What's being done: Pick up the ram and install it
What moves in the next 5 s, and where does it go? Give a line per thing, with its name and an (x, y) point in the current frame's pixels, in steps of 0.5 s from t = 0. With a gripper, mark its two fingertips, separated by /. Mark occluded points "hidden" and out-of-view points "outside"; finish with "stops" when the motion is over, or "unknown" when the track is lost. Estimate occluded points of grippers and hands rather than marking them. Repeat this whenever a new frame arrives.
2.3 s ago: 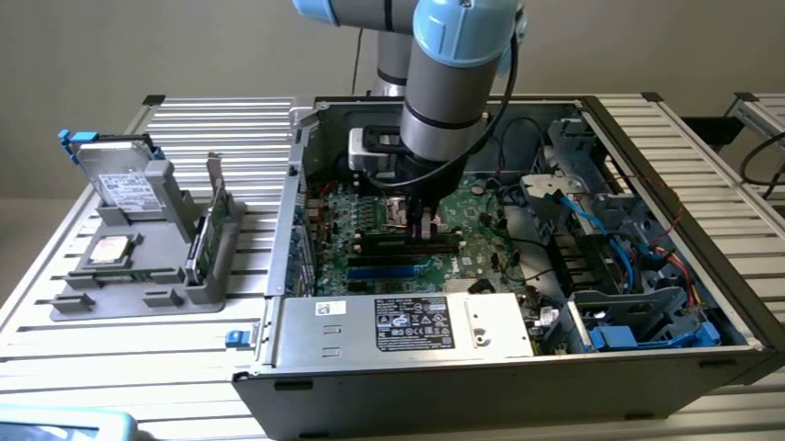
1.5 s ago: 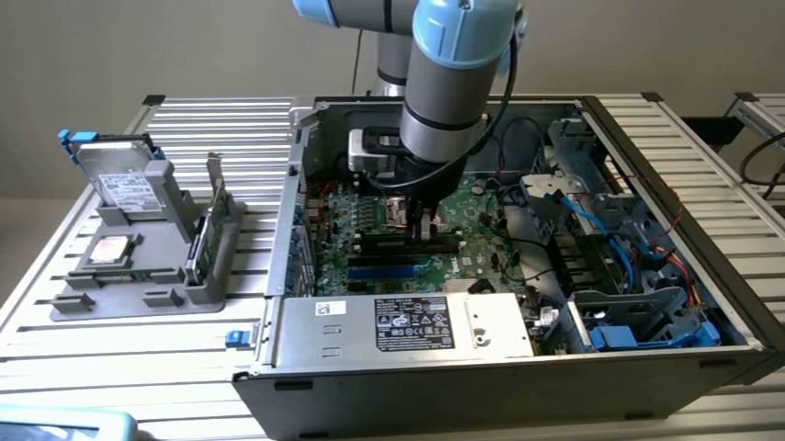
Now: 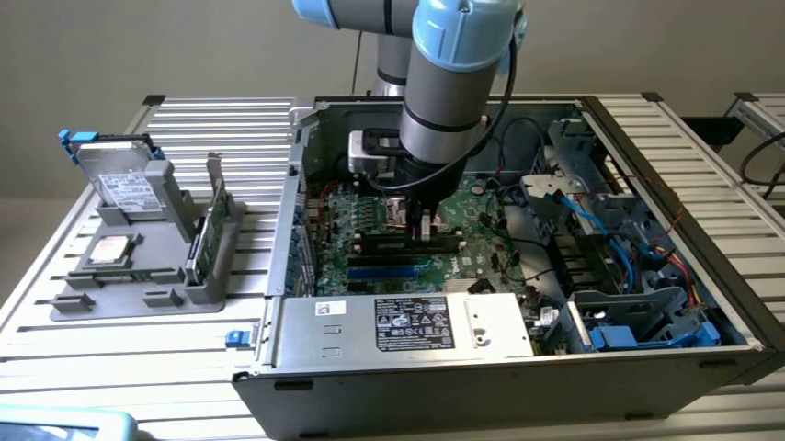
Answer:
gripper: (411, 240)/(412, 242) (411, 230)/(412, 243) (412, 213)/(414, 234) (412, 200)/(414, 221) (412, 198)/(414, 219) (412, 198)/(414, 219) (412, 198)/(414, 219) (412, 200)/(414, 217) (413, 208)/(413, 210) stops

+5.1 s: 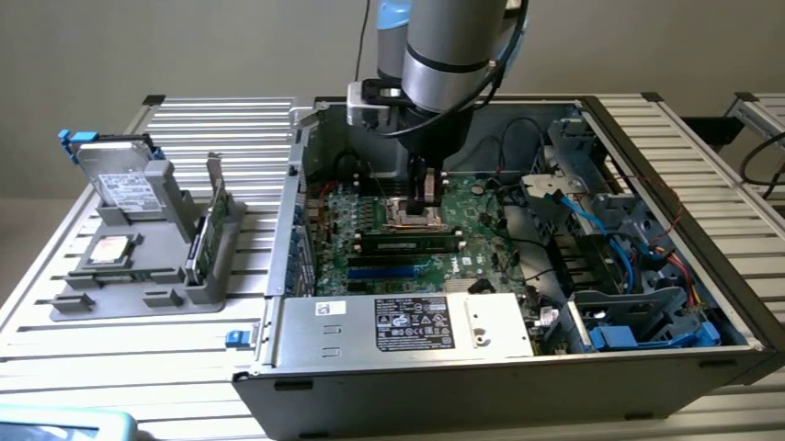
gripper: (413, 209)/(413, 210) (419, 213)/(419, 213) (423, 219)/(423, 219) (428, 226)/(428, 226) (432, 229)/(432, 229) (435, 233)/(435, 233) (436, 237)/(436, 237) (435, 240)/(435, 240) (434, 239)/(434, 239) (428, 236)/(428, 236) (421, 232)/(422, 233)

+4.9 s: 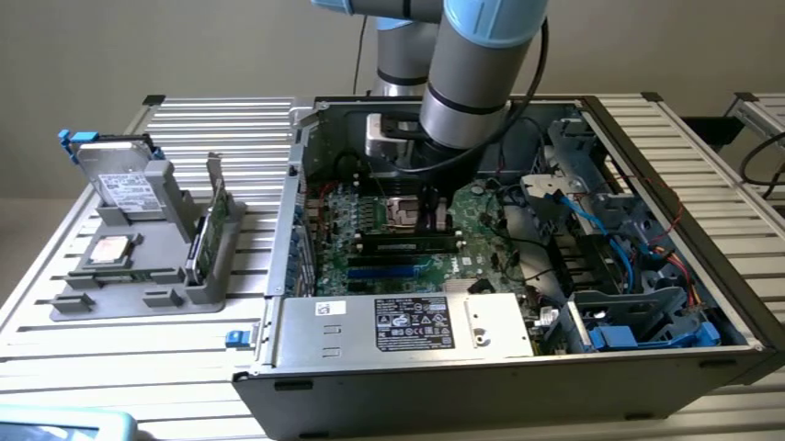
gripper: (423, 233)/(423, 233) (417, 231)/(417, 232) (407, 230)/(407, 231) (395, 231)/(395, 232) (389, 233)/(389, 234) (389, 237)/(389, 237) (389, 231)/(389, 232) (389, 220)/(389, 220) (389, 208)/(389, 208) (395, 197)/(395, 197) (403, 191)/(403, 191)

